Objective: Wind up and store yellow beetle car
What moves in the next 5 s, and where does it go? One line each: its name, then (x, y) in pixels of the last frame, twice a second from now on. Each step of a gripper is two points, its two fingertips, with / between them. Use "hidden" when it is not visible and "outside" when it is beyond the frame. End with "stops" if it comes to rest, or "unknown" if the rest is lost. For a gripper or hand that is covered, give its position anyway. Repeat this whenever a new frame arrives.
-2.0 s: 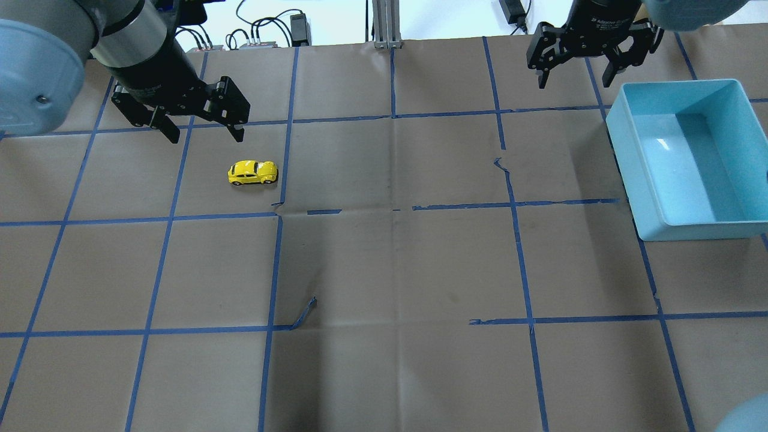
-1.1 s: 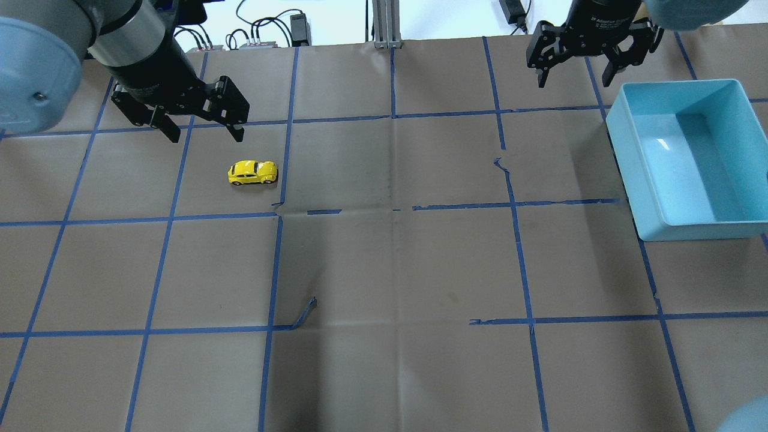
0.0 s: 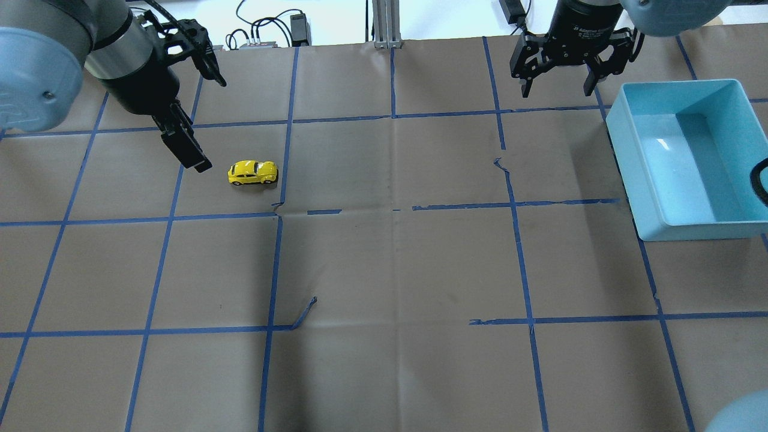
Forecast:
yellow toy car: (253, 173) (253, 173) (253, 173) (253, 173) (253, 173) (254, 172) (258, 163) (272, 170) (274, 173) (270, 174) (262, 174)
robot's left gripper: (189, 129)/(207, 168) (218, 127)/(215, 167) (237, 129)/(229, 166) (242, 141)/(234, 175) (251, 152)/(242, 183) (251, 162)/(246, 179) (257, 154)/(252, 170) (272, 158)/(267, 174) (272, 162)/(267, 178) (269, 164)/(264, 179) (261, 164)/(256, 179)
robot's right gripper: (527, 93)/(585, 92) (530, 91)/(587, 89) (530, 87)/(588, 85) (534, 83)/(593, 82) (537, 91)/(599, 90) (542, 112)/(605, 112) stops

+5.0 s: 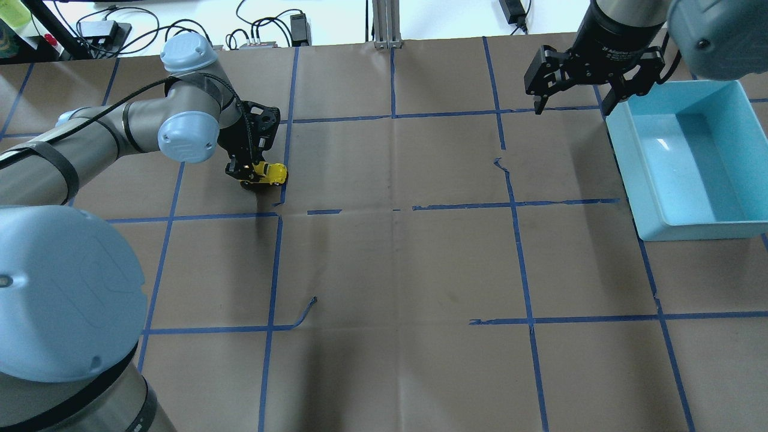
yellow toy car: (263, 174) (255, 174) (249, 174) (241, 173) (236, 172) (232, 171) (228, 170) (225, 170) (222, 170) stops
robot's left gripper: (262, 164)/(257, 179) (254, 163)/(249, 179) (249, 163)/(245, 179) (237, 163)/(233, 179) (230, 164)/(226, 180) (227, 163)/(223, 178) (226, 161)/(222, 177) (220, 160)/(216, 176) (218, 161)/(214, 176) (217, 160)/(213, 176) (211, 162)/(207, 178)

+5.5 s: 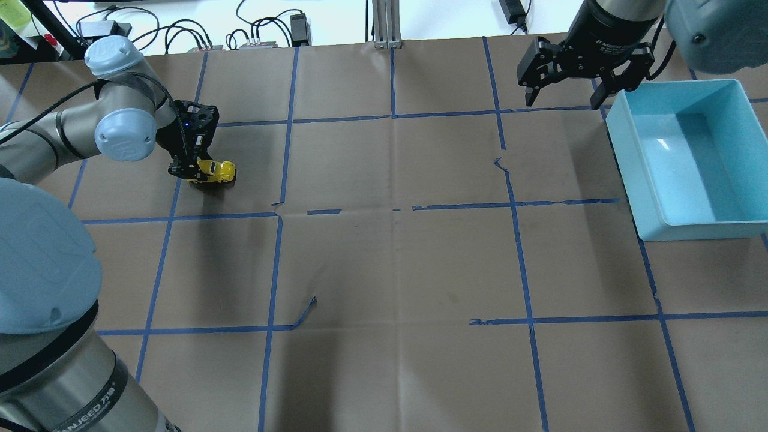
yellow toy car: (212, 173) (209, 173) (206, 173) (203, 173) (200, 173) (195, 174) (193, 175) (190, 175) (188, 175) (187, 175) (182, 176)
robot's left gripper: (210, 164)/(206, 179) (205, 165)/(200, 180) (202, 165)/(197, 180) (201, 165)/(196, 180) (200, 164)/(195, 179) (192, 166)/(188, 182) (189, 167)/(185, 183) (188, 168)/(183, 183) (187, 167)/(182, 183) stops
robot's right gripper: (530, 101)/(590, 105) (527, 100)/(587, 104) (521, 100)/(580, 104) (517, 102)/(576, 106) stops

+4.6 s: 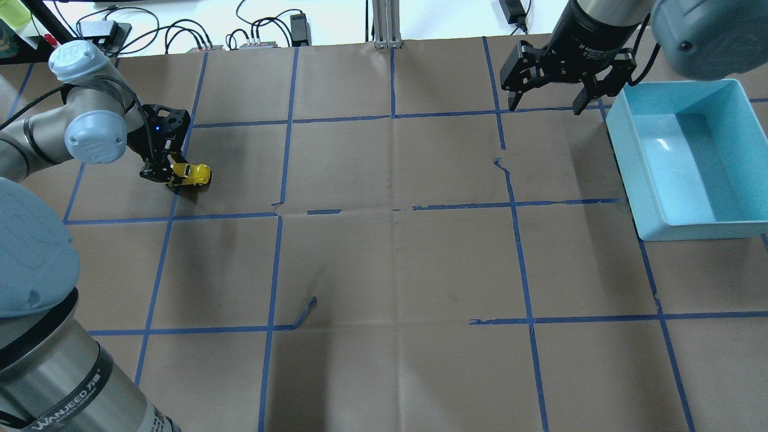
yellow toy car: (187, 175) (181, 176) (178, 177) (205, 178) (292, 176) (403, 173) (482, 170) (496, 169) stops
robot's left gripper: (186, 167)/(181, 182) (180, 168)/(175, 184) (176, 169)/(171, 185) (174, 152)/(164, 184) (182, 127)/(185, 161) (196, 105)/(231, 130) (177, 104)/(227, 117) (171, 108)/(225, 117) (170, 111)/(225, 117) stops
robot's right gripper: (513, 106)/(573, 110) (513, 106)/(573, 110) (513, 104)/(572, 108) (513, 104)/(573, 108) (514, 106)/(573, 110) (515, 107)/(574, 111) (517, 107)/(575, 110) (519, 110)/(577, 113) (519, 120)/(566, 106) (524, 143)/(544, 110) (524, 163)/(521, 127)

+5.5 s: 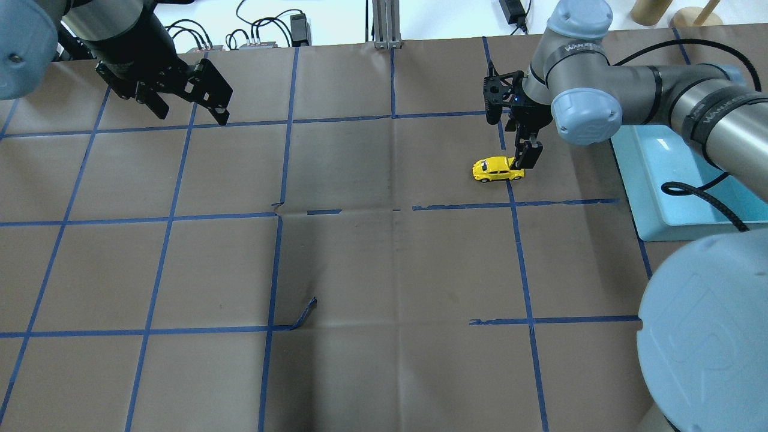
yellow toy car: (498, 169) (498, 167) (499, 165) (499, 162) (525, 131) (583, 114) (651, 109) (694, 122) (700, 141) (690, 161) (679, 180)
robot's right gripper: (516, 166)/(511, 131) (508, 185)/(504, 150) (505, 191)/(502, 158) (504, 173)/(502, 156) (524, 138)/(524, 120) (578, 121)/(587, 104) (648, 109)/(667, 99) (695, 119)/(718, 115) (692, 145)/(715, 145) (672, 174)/(694, 174) (665, 173)/(706, 173)

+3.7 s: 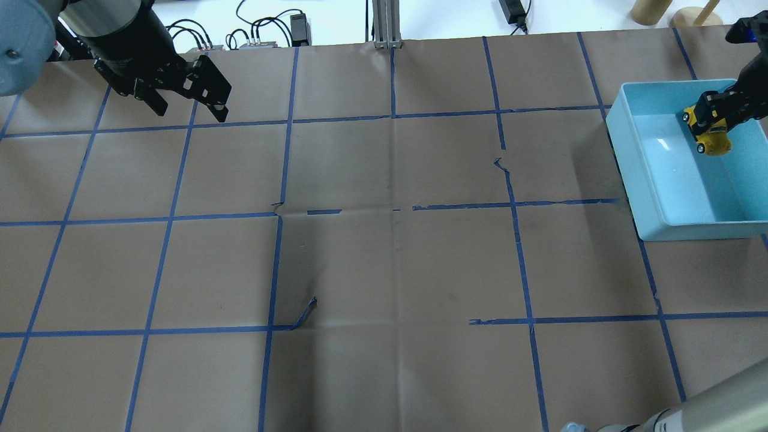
yellow toy car: (707, 130) (696, 149) (686, 168) (677, 185) stops
robot's right gripper: (699, 129)/(722, 127) (683, 158)/(705, 158) (669, 177)/(694, 177) (668, 166)/(714, 166) (675, 127)/(725, 128) (598, 89)/(657, 96) (552, 107)/(613, 117) (548, 114)/(610, 123) (544, 111)/(605, 119) (541, 114)/(602, 122) (538, 108)/(598, 117)

